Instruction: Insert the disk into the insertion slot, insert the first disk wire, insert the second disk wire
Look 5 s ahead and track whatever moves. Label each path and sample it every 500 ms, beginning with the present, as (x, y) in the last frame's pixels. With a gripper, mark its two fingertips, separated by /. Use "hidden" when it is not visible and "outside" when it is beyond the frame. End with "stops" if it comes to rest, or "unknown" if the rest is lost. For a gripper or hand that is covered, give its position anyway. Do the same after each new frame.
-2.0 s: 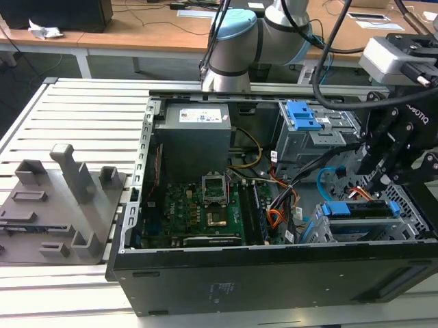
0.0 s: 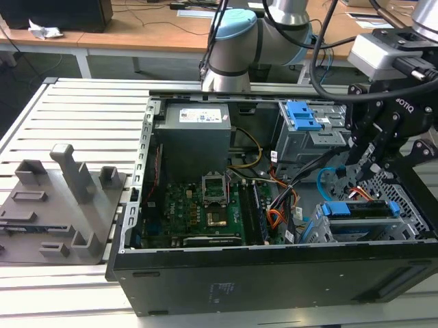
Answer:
gripper: (351, 163)/(363, 177) (343, 163)/(355, 176) (340, 158)/(352, 171) (338, 155)/(350, 168) (338, 156)/(349, 169) (336, 159)/(347, 172) (333, 163)/(345, 175) (332, 166)/(343, 178) (332, 166)/(343, 178) (336, 171)/(338, 174) (337, 173)/(339, 176)

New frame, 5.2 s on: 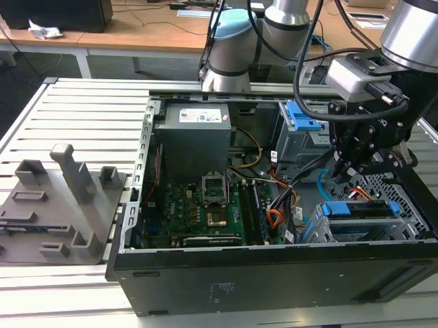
blue SATA cable: (328, 182) (331, 188) (334, 192) (335, 193) (336, 193) (338, 193) (340, 192) (341, 191) stops
gripper: (338, 176)/(341, 179) (346, 192)/(349, 195) (351, 198)/(354, 201) (353, 201)/(356, 204) (355, 202)/(358, 205) (358, 201)/(361, 205) (359, 202)/(361, 205) (359, 201)/(361, 205) (359, 201)/(361, 204) (358, 199)/(360, 202) (359, 196)/(361, 200)

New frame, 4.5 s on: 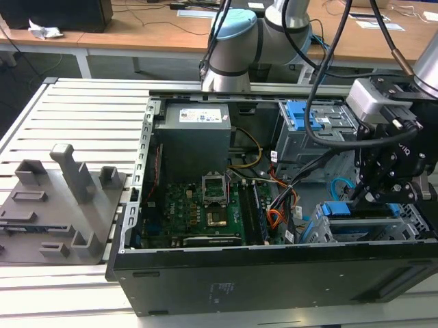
gripper: (358, 199)/(360, 202) (359, 196)/(361, 200) (360, 197)/(362, 201) (360, 199)/(362, 202) (360, 200)/(362, 203) (359, 198)/(363, 205) (365, 189)/(369, 197) (371, 182)/(373, 186) (372, 182)/(372, 182) (363, 182)/(363, 183) (362, 182)/(362, 183)

